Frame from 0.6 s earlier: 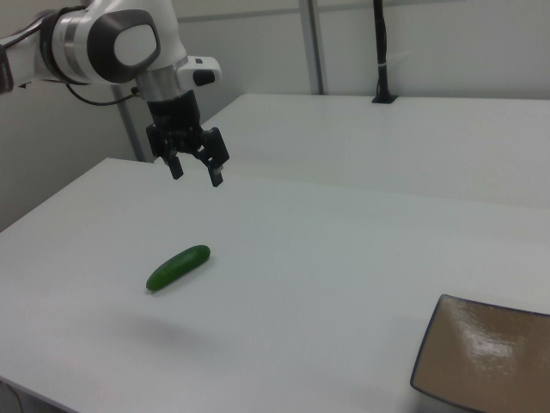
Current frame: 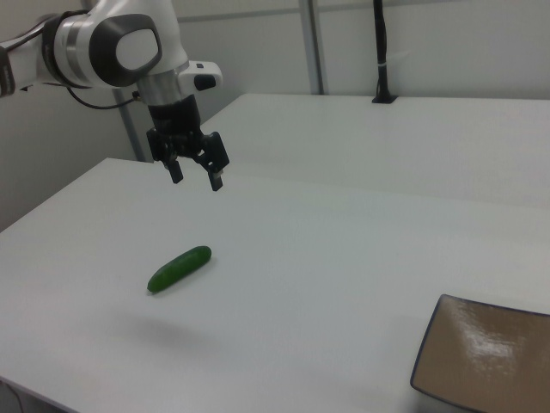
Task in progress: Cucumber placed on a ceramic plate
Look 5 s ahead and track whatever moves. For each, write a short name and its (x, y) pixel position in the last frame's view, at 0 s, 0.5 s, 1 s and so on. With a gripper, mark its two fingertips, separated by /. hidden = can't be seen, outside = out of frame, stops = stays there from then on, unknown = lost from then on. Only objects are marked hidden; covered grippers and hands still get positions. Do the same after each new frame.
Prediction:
green cucumber: (179, 268) (179, 268) (179, 268) (179, 268) (179, 268) (181, 266) (183, 265) (202, 245) (254, 240) (313, 253) (368, 284)
gripper: (217, 189)/(181, 183) (213, 194)/(178, 186) (213, 202)/(186, 188) (194, 234)/(169, 221) (191, 261)/(167, 250) (193, 274)/(179, 268) (194, 271)/(183, 266) (212, 248)/(200, 244) (258, 235)/(244, 232) (324, 253)/(307, 250) (388, 266)/(367, 261)

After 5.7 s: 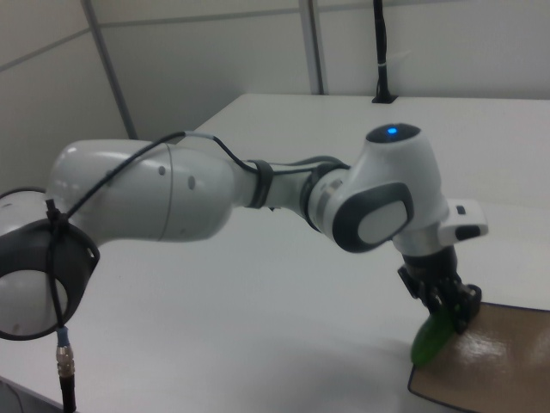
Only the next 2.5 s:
green cucumber: (442, 327) (455, 341) (469, 354) (472, 356) (475, 357) (477, 358)
gripper: (462, 328)/(440, 319) (474, 333)/(436, 316) (465, 296)/(423, 272) (393, 238)/(356, 213) (287, 181)/(254, 161) (232, 185)/(197, 177)

